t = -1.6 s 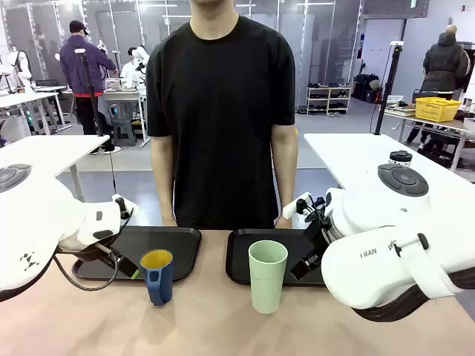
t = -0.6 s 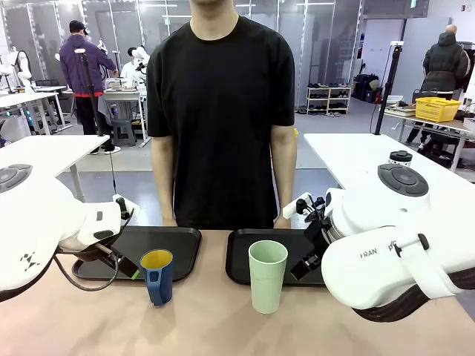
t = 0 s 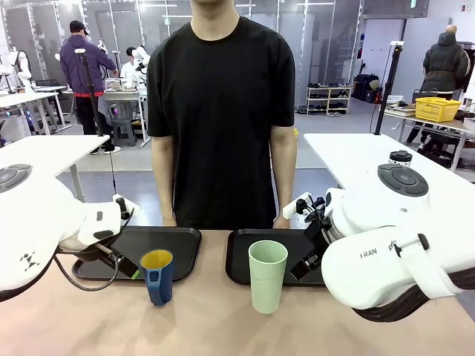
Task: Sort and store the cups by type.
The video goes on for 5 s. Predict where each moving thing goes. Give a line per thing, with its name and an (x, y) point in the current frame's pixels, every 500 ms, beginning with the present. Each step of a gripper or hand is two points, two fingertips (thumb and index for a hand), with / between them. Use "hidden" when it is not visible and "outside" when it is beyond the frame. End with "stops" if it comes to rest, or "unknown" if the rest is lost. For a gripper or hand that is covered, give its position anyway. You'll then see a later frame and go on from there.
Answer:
hand on the right: (274, 239)/(278, 251) (273, 239)/(278, 251) (273, 239)/(277, 251) (272, 239)/(277, 251) (272, 239)/(276, 251) (272, 239)/(276, 251) (268, 235)/(273, 247) (264, 230)/(271, 243) (260, 226)/(268, 239) (250, 192)/(262, 213) (243, 187)/(257, 210)
robot's left gripper: (134, 274)/(111, 258) (136, 271)/(113, 254) (143, 236)/(118, 217) (142, 234)/(117, 215) (141, 234)/(116, 215) (98, 228)/(73, 215) (86, 222)/(60, 212) (90, 222)/(64, 213) stops
robot's right gripper: (321, 256)/(296, 274) (321, 252)/(296, 270) (336, 207)/(303, 226) (341, 204)/(306, 222) (344, 203)/(309, 221) (365, 206)/(334, 216) (374, 216)/(344, 220) (379, 220)/(348, 223) stops

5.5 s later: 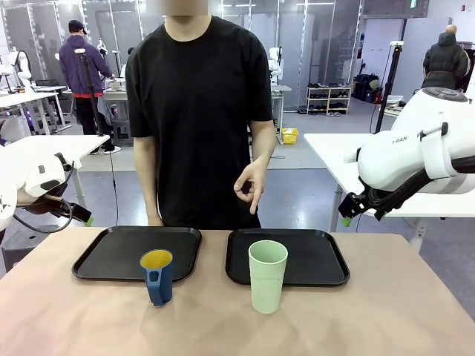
hand on the left: (164, 237)/(158, 248) (171, 237)/(165, 248) (174, 237)/(169, 248) (176, 237)/(171, 248) stops
hand on the right: (236, 189)/(252, 214) (237, 191)/(251, 217) (239, 193)/(252, 218) (242, 193)/(254, 220) (243, 194)/(256, 220) (243, 194)/(256, 220) (245, 194)/(259, 221) stops
robot's right gripper: (376, 220)/(345, 224) (374, 208)/(347, 219) (357, 186)/(353, 211) (358, 187)/(366, 213) (357, 188)/(365, 214) (347, 215)/(358, 241) (325, 239)/(336, 266) (307, 240)/(320, 269) (307, 245)/(321, 270) (306, 245)/(319, 269) (298, 250)/(311, 274)

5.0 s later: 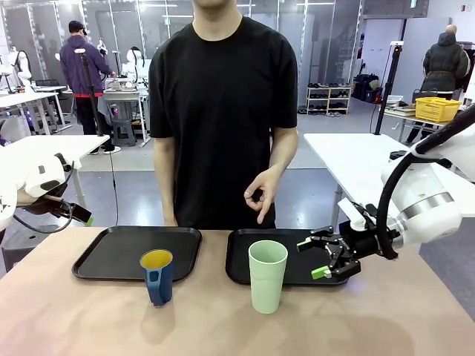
tall light green cup: (267, 276) (267, 276) (267, 276) (267, 276) (267, 276) (267, 276) (266, 269) (264, 249) (263, 233) stops
hand on the left: (178, 237)/(173, 248) (177, 237)/(172, 248) (177, 237)/(172, 248) (177, 237)/(172, 248) (177, 237)/(172, 248) (178, 237)/(172, 248) (178, 237)/(173, 248) (178, 237)/(172, 248) (178, 237)/(172, 248) (178, 237)/(173, 248) (173, 215)/(168, 225)
hand on the right: (246, 196)/(259, 223) (244, 196)/(256, 223) (242, 196)/(255, 222) (243, 195)/(255, 221) (244, 195)/(256, 221) (244, 195)/(257, 222) (250, 203)/(262, 227) (264, 220)/(272, 238) (274, 235)/(279, 247) stops
robot's right gripper: (298, 250)/(311, 274) (283, 258)/(298, 281) (271, 262)/(287, 285) (262, 264)/(279, 288) (254, 266)/(272, 289) (249, 269)/(269, 293) (250, 275)/(263, 291) (248, 254)/(264, 274) (249, 227)/(257, 244) stops

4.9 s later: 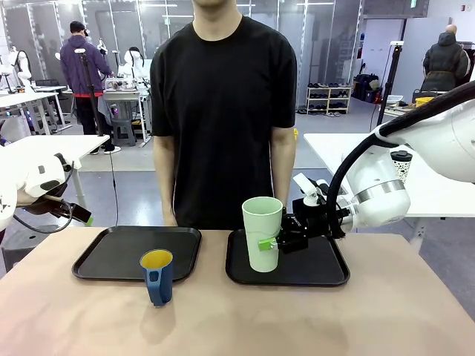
tall light green cup: (263, 234) (263, 234) (263, 234) (263, 234) (250, 226) (209, 212) (189, 215) (170, 218) (159, 221) (160, 223) (161, 226)
hand on the left: (178, 236)/(173, 247) (153, 133)/(146, 135) (164, 165)/(152, 178) (175, 196)/(158, 220) (183, 196)/(166, 220) stops
hand on the right: (273, 237)/(278, 249) (272, 237)/(276, 248) (265, 234)/(270, 246) (259, 231)/(263, 243) (268, 233)/(272, 245) stops
robot's right gripper: (249, 228)/(257, 245) (249, 228)/(257, 245) (249, 228)/(257, 245) (249, 228)/(257, 245) (239, 222)/(246, 239) (200, 208)/(202, 224) (176, 201)/(174, 215) (156, 208)/(153, 221) (154, 217)/(150, 230) (157, 222)/(153, 234) (158, 222)/(154, 235)

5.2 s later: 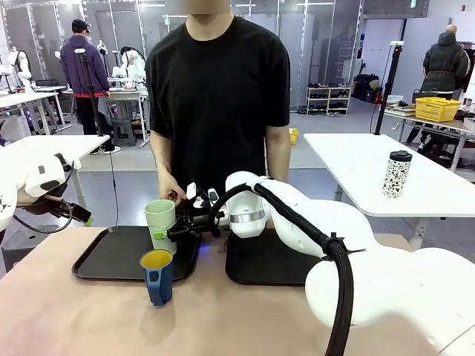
hand on the left: (186, 197)/(167, 221) (186, 197)/(167, 221) (185, 197)/(167, 221) (185, 197)/(167, 221) (178, 216)/(167, 233) (175, 232)/(169, 244) (176, 235)/(170, 247) (177, 236)/(171, 248) (177, 236)/(171, 248) (177, 235)/(171, 247) (153, 164)/(143, 167)
robot's right gripper: (158, 222)/(154, 235) (163, 221)/(159, 233) (168, 222)/(165, 234) (170, 226)/(167, 239) (183, 228)/(179, 240) (207, 229)/(201, 242) (209, 229)/(203, 243) (208, 229)/(203, 243) (209, 229)/(204, 243) (272, 231)/(268, 249) (343, 233)/(340, 252)

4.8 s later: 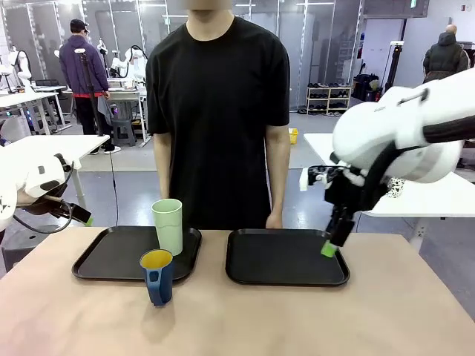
hand on the left: (177, 235)/(171, 246) (119, 56)/(102, 48) (174, 182)/(156, 219) (174, 188)/(157, 225) (179, 192)/(161, 228) (182, 194)/(162, 228) (183, 195)/(162, 229) stops
hand on the right: (266, 236)/(272, 248) (266, 235)/(271, 247) (259, 229)/(265, 241) (259, 228)/(265, 240) (263, 232)/(269, 244) (269, 235)/(274, 247) stops
robot's left gripper: (89, 223)/(63, 214) (89, 222)/(63, 214) (89, 222)/(63, 214) (89, 222)/(63, 214) (89, 222)/(63, 214) (91, 227)/(67, 216) (72, 259)/(70, 234) (61, 270)/(72, 240) (64, 269)/(76, 239) (85, 282)/(97, 253) (94, 290)/(110, 261)
robot's right gripper: (326, 234)/(323, 254) (342, 238)/(340, 257) stops

